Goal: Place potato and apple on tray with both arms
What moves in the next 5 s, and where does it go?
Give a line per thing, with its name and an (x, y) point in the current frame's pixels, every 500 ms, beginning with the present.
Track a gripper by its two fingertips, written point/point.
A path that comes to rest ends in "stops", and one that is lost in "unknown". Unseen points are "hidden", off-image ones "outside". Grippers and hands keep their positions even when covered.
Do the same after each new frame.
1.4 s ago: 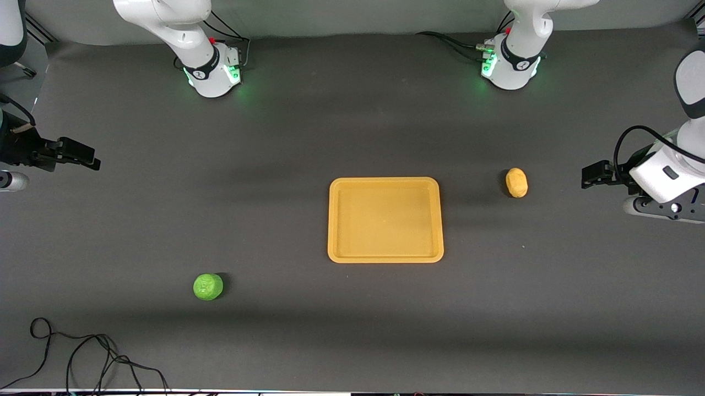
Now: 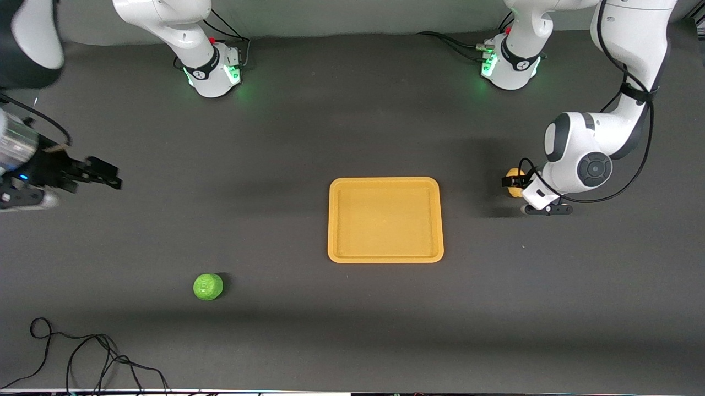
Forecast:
yellow potato: (517, 183) (504, 186) (491, 189) (473, 194) (451, 203) (428, 212) (423, 215) stops
green apple: (208, 286) (208, 286) (208, 286) (208, 286) (206, 287) (205, 288) (176, 267) (210, 220) (301, 192) (369, 177) hidden
robot's left gripper: (507, 183)/(535, 183) (501, 177)/(518, 178) (506, 177)/(522, 177) (438, 199)/(455, 198) (418, 211)/(434, 209) (426, 217)/(456, 214) (513, 204)/(552, 203) (589, 178)/(634, 183) (600, 176)/(647, 182) (597, 172)/(643, 178) (596, 172)/(642, 178)
robot's right gripper: (78, 189)/(119, 186) (109, 231)/(150, 226) (141, 266)/(179, 262) (175, 285)/(207, 282) (188, 292)/(218, 290) (198, 291)/(218, 289) (168, 274)/(192, 272) (181, 222)/(208, 222) (309, 173)/(334, 179) (365, 188)/(388, 192) (367, 207)/(387, 210)

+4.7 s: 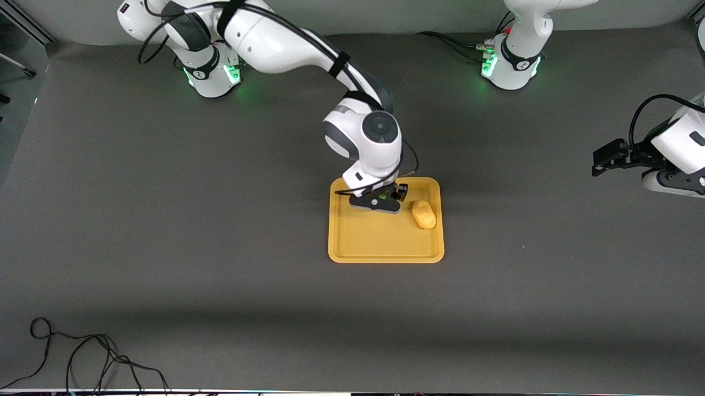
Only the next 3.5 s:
robot's right gripper: (368, 199)/(390, 203) (368, 211)/(389, 214) (366, 212)/(395, 216) (338, 178)/(373, 186) (225, 177)/(266, 184) (105, 175)/(146, 178) (52, 175)/(92, 177) (53, 171)/(94, 173)

